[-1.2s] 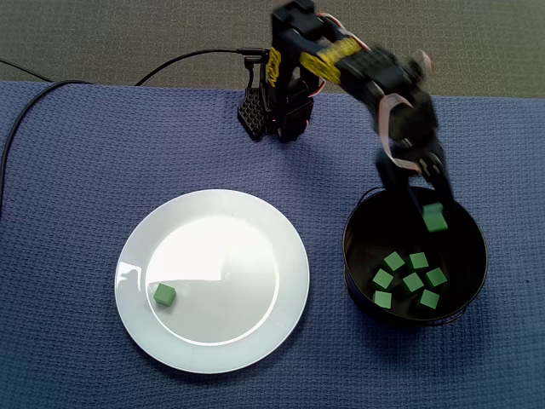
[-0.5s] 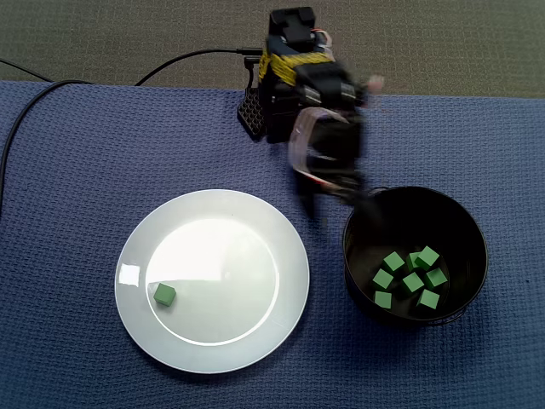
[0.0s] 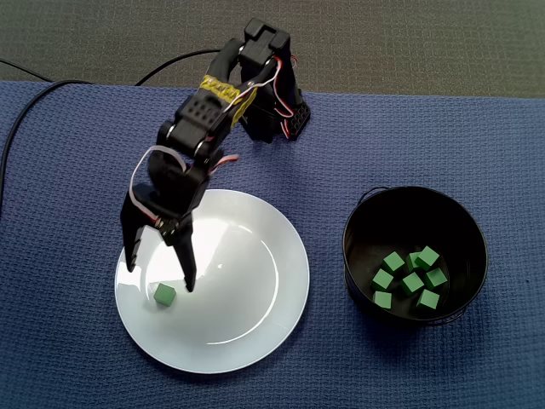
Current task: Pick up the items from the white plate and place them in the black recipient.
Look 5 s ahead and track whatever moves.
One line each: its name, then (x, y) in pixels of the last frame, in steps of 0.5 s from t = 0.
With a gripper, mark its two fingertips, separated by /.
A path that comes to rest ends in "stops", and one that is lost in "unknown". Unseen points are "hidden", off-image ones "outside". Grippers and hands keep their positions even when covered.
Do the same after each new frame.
green cube: (165, 295) (165, 295) (165, 295) (161, 292) (152, 263) (254, 228) (409, 248) (404, 268) stops
gripper: (128, 273)/(165, 297) (132, 287)/(162, 308) (131, 294)/(154, 311) (141, 294)/(158, 307) (144, 290)/(146, 292) (237, 220)/(238, 221) (407, 251)/(409, 253) (347, 217)/(393, 222) (279, 192)/(305, 192) (258, 194)/(259, 194) (258, 179)/(258, 179)

